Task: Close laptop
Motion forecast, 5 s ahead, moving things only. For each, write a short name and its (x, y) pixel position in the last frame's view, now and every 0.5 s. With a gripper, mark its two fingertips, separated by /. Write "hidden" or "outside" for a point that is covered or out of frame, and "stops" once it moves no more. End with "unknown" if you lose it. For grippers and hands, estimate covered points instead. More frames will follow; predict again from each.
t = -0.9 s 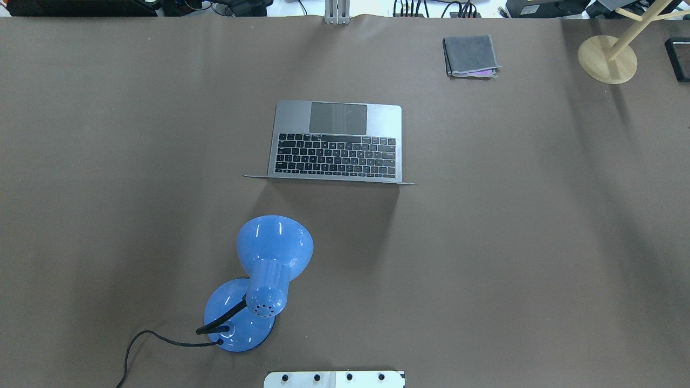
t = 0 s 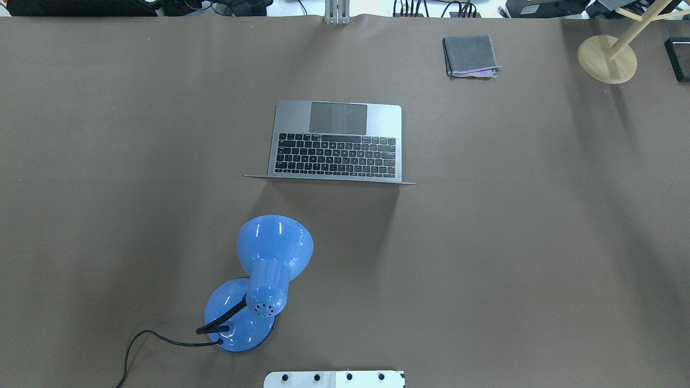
robot's left gripper: outside outside outside outside outside/(35, 139) (131, 189)/(138, 188) (195, 212)/(195, 212) (233, 203)/(233, 203) (246, 194)/(246, 194) (255, 176)/(255, 176) (264, 164)/(264, 164)
robot's right gripper: outside outside outside (662, 146)/outside (529, 169)/(562, 167) (447, 221)/(447, 221) (418, 235)/(418, 235) (402, 219)/(402, 219) (401, 205)/(401, 205) (398, 196)/(398, 196) (396, 178)/(396, 178)

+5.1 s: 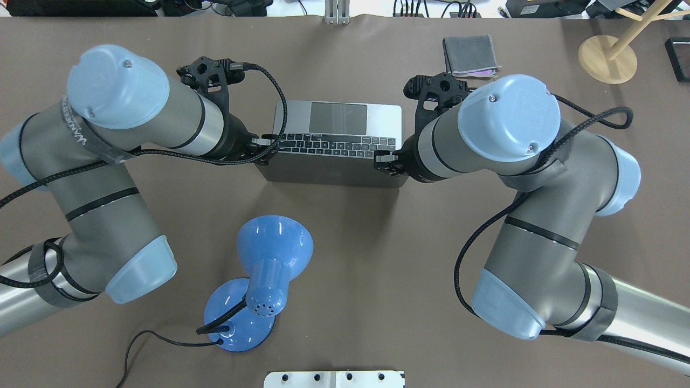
robot's left gripper: (265, 160)/(265, 160) (269, 131)/(269, 131) (271, 114)/(271, 114) (278, 103)/(278, 103) (280, 103)/(280, 103) (282, 100)/(282, 100) (220, 98)/(223, 98) (15, 129)/(49, 132) outside outside outside
robot's right gripper: (395, 171)/(395, 171) (397, 144)/(397, 144) (391, 120)/(391, 120) (387, 108)/(387, 108) (386, 112)/(386, 112) (383, 115)/(383, 115) (432, 83)/(432, 83) (576, 74)/(592, 76) outside outside outside

